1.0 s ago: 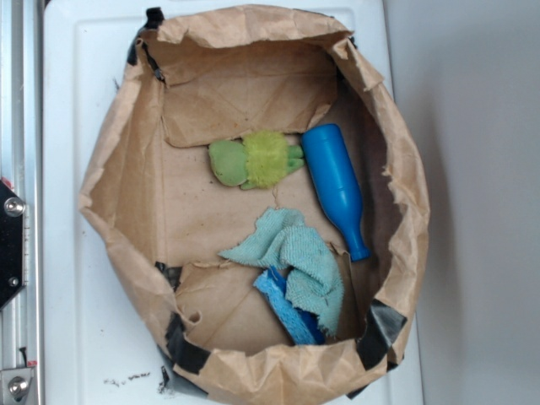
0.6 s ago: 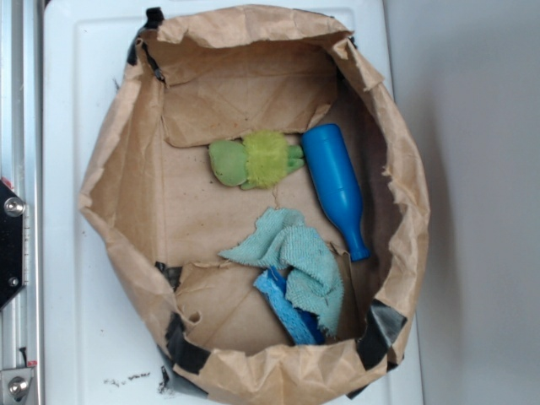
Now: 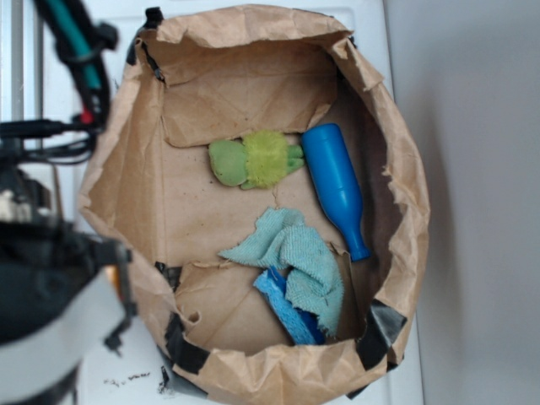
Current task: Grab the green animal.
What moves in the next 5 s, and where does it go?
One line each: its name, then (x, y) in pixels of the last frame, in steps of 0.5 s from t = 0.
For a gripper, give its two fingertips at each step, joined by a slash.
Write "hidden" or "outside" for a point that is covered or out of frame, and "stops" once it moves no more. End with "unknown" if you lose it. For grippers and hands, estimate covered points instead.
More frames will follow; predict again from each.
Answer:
green plush animal: (255, 159) (255, 159) hidden (255, 159) (255, 159) (255, 159) (255, 159) (256, 163) (258, 168) (260, 170) (262, 161)
black robot gripper: outside (129, 268)/(140, 191) (232, 226)/(251, 152) (244, 197)/(263, 125) (246, 191)/(265, 120) (240, 175)/(257, 105) (243, 158)/(256, 92) (255, 169)/(266, 108) (261, 183)/(271, 127) (265, 192)/(274, 142) (262, 180)/(271, 142)

